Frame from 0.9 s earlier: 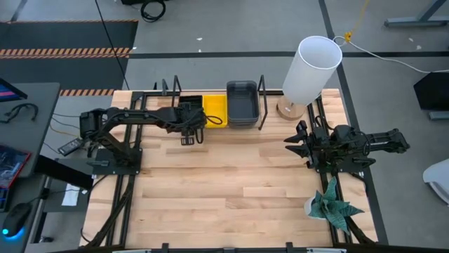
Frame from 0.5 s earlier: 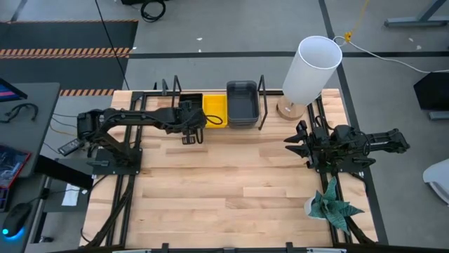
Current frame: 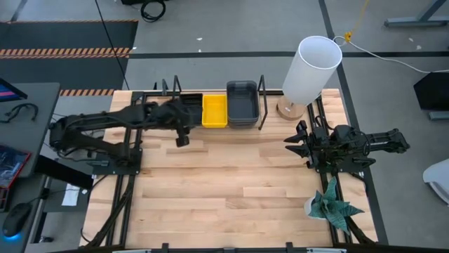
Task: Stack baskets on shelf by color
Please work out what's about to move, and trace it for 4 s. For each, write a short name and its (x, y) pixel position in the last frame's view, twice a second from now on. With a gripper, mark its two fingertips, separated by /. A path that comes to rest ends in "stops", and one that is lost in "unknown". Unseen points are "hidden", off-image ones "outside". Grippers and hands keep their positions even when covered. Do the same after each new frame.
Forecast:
robot's left gripper: (194, 119)/(196, 126) (193, 135)/(194, 140) (181, 136)/(182, 137) (176, 143)/(176, 144) (178, 152)/(177, 153) stops

